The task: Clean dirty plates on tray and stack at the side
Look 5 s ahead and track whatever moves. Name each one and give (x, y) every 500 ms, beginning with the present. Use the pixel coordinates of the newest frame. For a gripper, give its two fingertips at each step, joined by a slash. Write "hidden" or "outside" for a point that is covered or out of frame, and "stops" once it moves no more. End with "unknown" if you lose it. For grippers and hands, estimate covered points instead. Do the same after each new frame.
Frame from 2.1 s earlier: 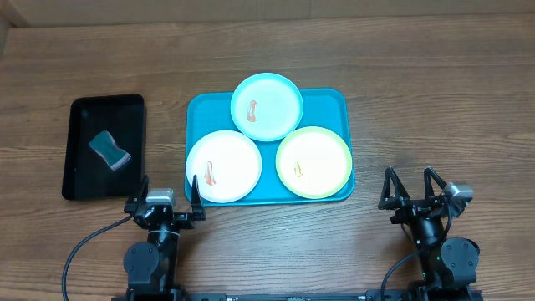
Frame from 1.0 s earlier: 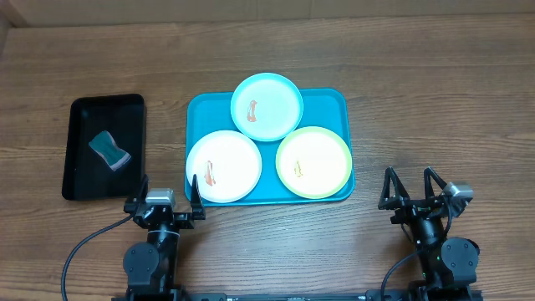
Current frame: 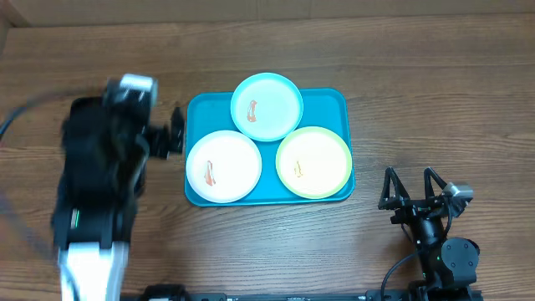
robot's left gripper: (128, 96)/(181, 103) (94, 115)/(134, 99) (95, 168)/(126, 141) (108, 175)/(133, 151) (118, 161)/(123, 156) (96, 152)/(122, 126) (101, 140)/(111, 130) (101, 165)/(128, 139) (121, 159)/(121, 158) (97, 149)/(122, 123) (108, 143)/(115, 135)

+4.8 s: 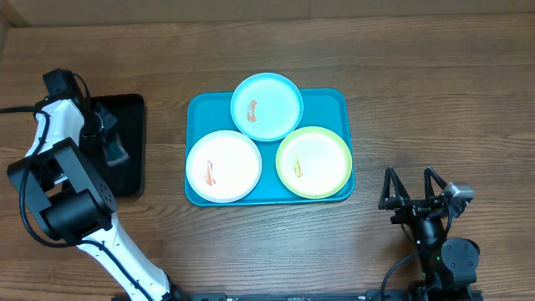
green sponge: (114, 150) (115, 157) (117, 157) (117, 159) (115, 155) (115, 156) (114, 158) stops
robot's left gripper: (106, 137)/(112, 132) (104, 167)/(130, 141) (116, 163)/(125, 154) (115, 170)/(131, 156) (102, 161)/(128, 135) (111, 144)/(112, 143) (100, 165)/(127, 139) (103, 165)/(126, 144) (107, 159)/(124, 147) stops

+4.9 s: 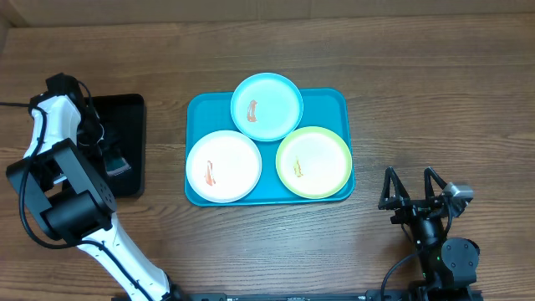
green sponge: (115, 161) (114, 161) (114, 160) (99, 126) (110, 125) (131, 126) (190, 138) (210, 150) (220, 161) stops
robot's left gripper: (105, 158)/(122, 148) (112, 159)/(122, 153) (111, 152)/(112, 152) (97, 120)/(98, 119) (100, 122)/(101, 122) (138, 113)/(139, 113) (198, 134)/(199, 134) (228, 148)/(228, 148) (220, 158)/(220, 158) stops
robot's right gripper: (389, 169)/(426, 169) (389, 169)/(426, 169) (389, 169)/(426, 169) (389, 169)/(426, 169) (389, 168)/(426, 169) (390, 168)/(427, 169) (390, 165)/(428, 160) (353, 116)/(387, 98) (302, 115)/(329, 118) (265, 124)/(279, 124) (258, 147)/(268, 147)

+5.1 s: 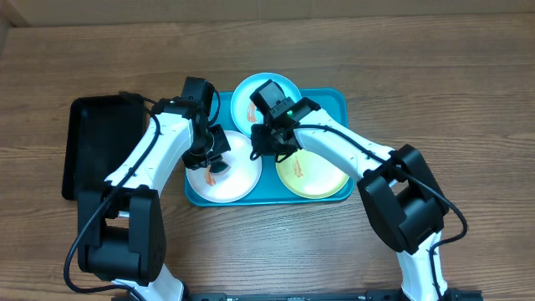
green sponge: (218, 162) (226, 162) (231, 163) (231, 165) (226, 166) (226, 164) (223, 164) (207, 163) (217, 155) (235, 151) (208, 156)
robot's left gripper: (216, 158)/(216, 158) (220, 156)/(221, 156) (230, 162)/(231, 162) (231, 156)/(231, 156) (216, 158)/(227, 155) (216, 154)/(227, 151) (221, 156)/(223, 156) (209, 159)/(209, 159) (206, 143)/(207, 143) (234, 143)/(234, 143) (203, 150)/(203, 149)

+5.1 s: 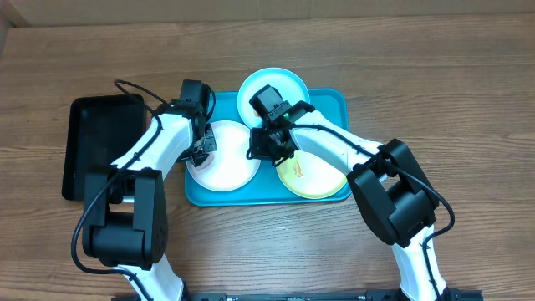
green sponge: (201, 156) (192, 128) (155, 129) (118, 129) (103, 130) (103, 130) (103, 130) (111, 130) stops
white plate: (223, 156) (223, 160) (218, 131) (213, 103) (215, 104) (238, 108) (303, 66) (387, 88) (386, 117) stops
robot's left gripper: (193, 151)/(193, 151) (183, 117)/(183, 117) (97, 118)/(97, 118) (91, 120)/(91, 120) (91, 120)/(91, 120) (91, 120)/(91, 120) (92, 120)/(92, 120) (101, 122)/(101, 122) stops
robot's right gripper: (260, 155)/(261, 155) (260, 157)/(260, 157) (271, 116)/(271, 116) (253, 92)/(253, 92) (255, 81)/(255, 81) (248, 112)/(248, 112) (348, 72)/(348, 72) (422, 105)/(422, 105) (406, 116)/(422, 124) (327, 89)/(341, 94) (304, 101)/(320, 104)

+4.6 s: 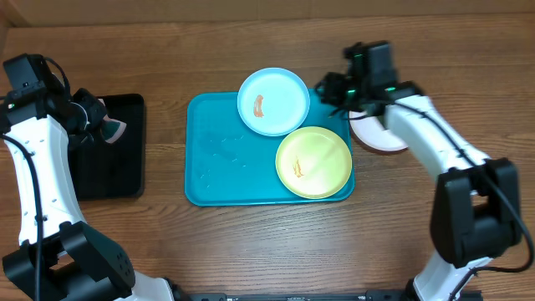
green sponge: (111, 128) (111, 129) (111, 130) (149, 128) (187, 127) (218, 127) (223, 136) (223, 136) (221, 132) (211, 126) (194, 118)
light blue plate: (273, 102) (273, 102) (273, 102) (257, 117) (241, 131) (228, 142) (230, 135) stops
robot's left gripper: (100, 120)/(100, 120) (100, 120)/(101, 120) (101, 121)/(101, 121) (113, 108)/(113, 108) (179, 100)/(179, 100) (215, 121)/(215, 121) (218, 126)/(218, 126) (233, 129)/(233, 129) (200, 134)/(200, 134) (247, 123)/(248, 123) (209, 140)/(209, 140)
robot's right gripper: (312, 89)/(327, 92) (306, 97)/(321, 100) (304, 100)/(313, 101) (294, 102)/(294, 102) (260, 137)/(260, 137) (264, 135)/(266, 135) stops

